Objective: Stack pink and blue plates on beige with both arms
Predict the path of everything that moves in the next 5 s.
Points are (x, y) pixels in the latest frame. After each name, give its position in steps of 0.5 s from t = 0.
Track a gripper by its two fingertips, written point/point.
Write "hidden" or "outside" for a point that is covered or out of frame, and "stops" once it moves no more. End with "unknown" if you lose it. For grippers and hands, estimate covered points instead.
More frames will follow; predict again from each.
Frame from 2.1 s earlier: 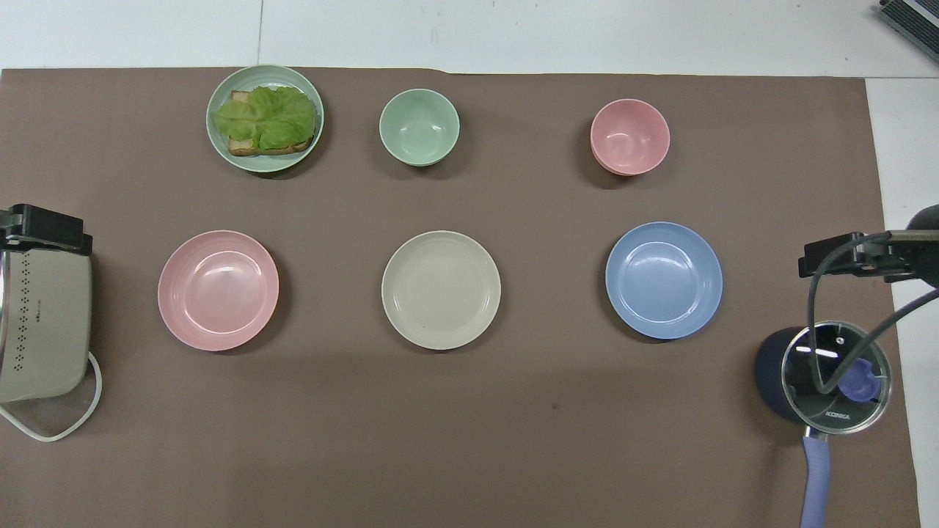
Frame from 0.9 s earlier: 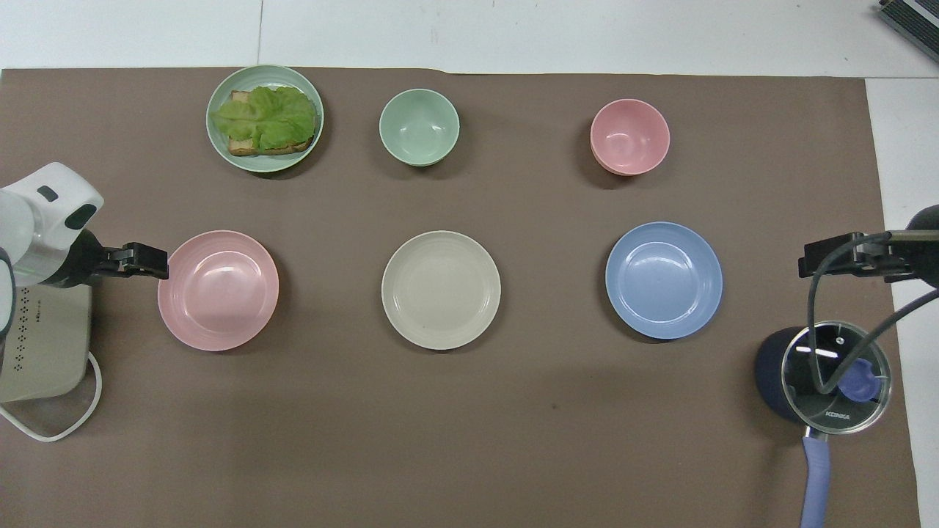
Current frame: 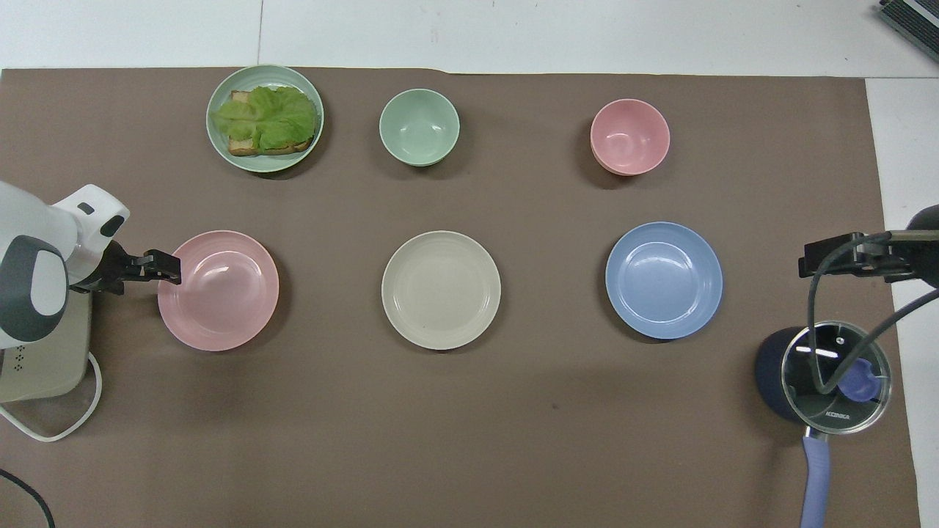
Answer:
pink plate: (219, 290) (219, 290) (227, 288) (246, 281) (333, 262) (407, 261) (433, 279) (440, 288) stops
robot's left gripper: (178, 276)/(125, 286) (183, 292)/(151, 298) (169, 299)/(165, 299) (179, 286)/(176, 287) (271, 276)/(268, 277) (351, 278)/(348, 279) (378, 295)/(375, 296) (387, 305)/(385, 306) (393, 301)/(377, 307) (405, 284)/(356, 304) (304, 246)/(248, 264)
robot's right gripper: (887, 272)/(805, 267) (887, 272)/(805, 267) (887, 272)/(805, 267) (887, 272)/(805, 267) (887, 272)/(805, 267) (890, 270)/(808, 265) (899, 270)/(818, 264) (899, 270)/(818, 264) (899, 270)/(818, 264) (896, 271)/(816, 265) (857, 266)/(784, 260)

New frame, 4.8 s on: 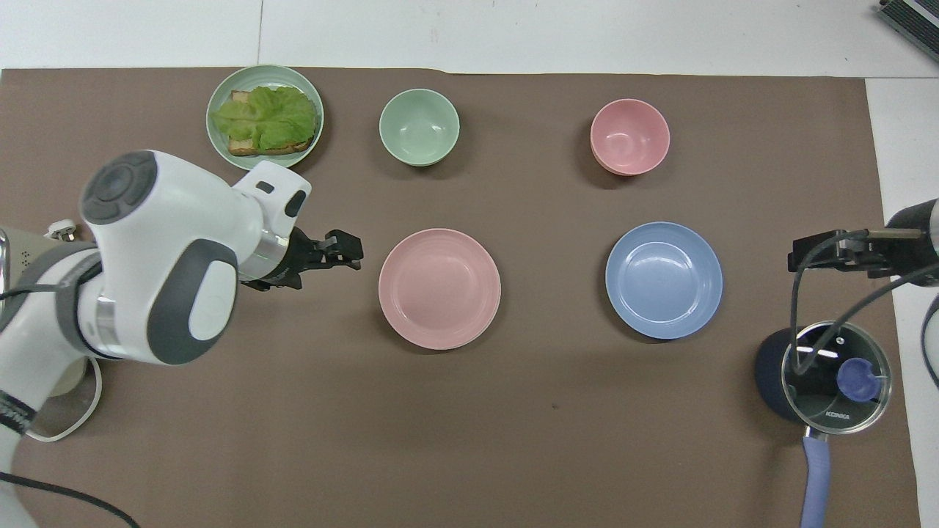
blue plate: (663, 280) (663, 280) (663, 280) (663, 280) (663, 278) (667, 269) (674, 263) (618, 254) (540, 253) (459, 268) (443, 292)
robot's left gripper: (356, 260)/(304, 279) (186, 240)/(121, 254) (108, 255)/(29, 262) (104, 260)/(18, 264) (89, 259)/(4, 265) stops
robot's right gripper: (871, 268)/(795, 262) (825, 257)/(760, 253) (767, 253)/(714, 251) (740, 269)/(693, 266) (720, 270)/(704, 269) (724, 261)/(722, 261) (754, 258)/(751, 258) (706, 247)/(704, 247) (603, 249)/(600, 249) (525, 264)/(522, 264) (505, 284)/(503, 284)

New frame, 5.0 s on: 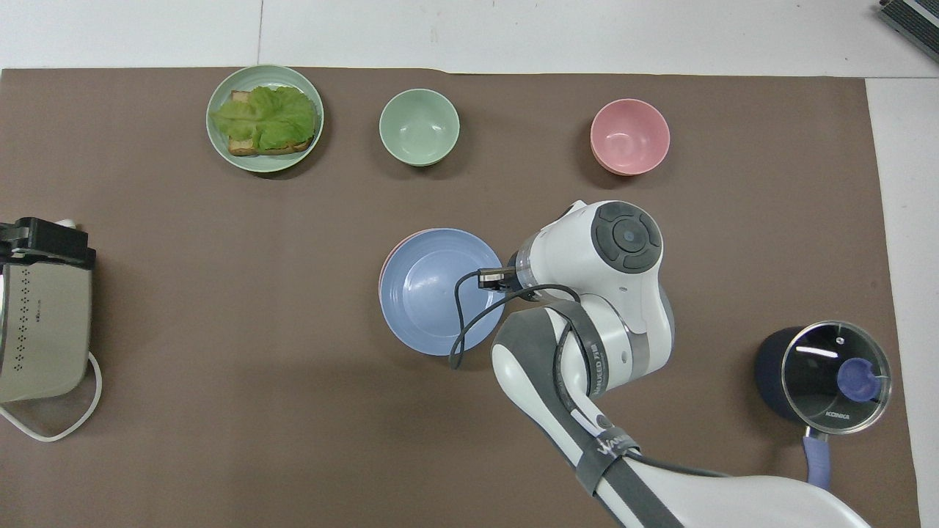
robot's right gripper: (506, 283)/(503, 284) (504, 286)/(501, 287) (505, 288)/(503, 288) (512, 286)/(496, 286) (532, 273)/(481, 275) (600, 238)/(546, 236) (694, 221)/(635, 214) (809, 236)/(742, 221) (878, 261)/(804, 249) outside/(863, 261) (920, 268)/(837, 260)

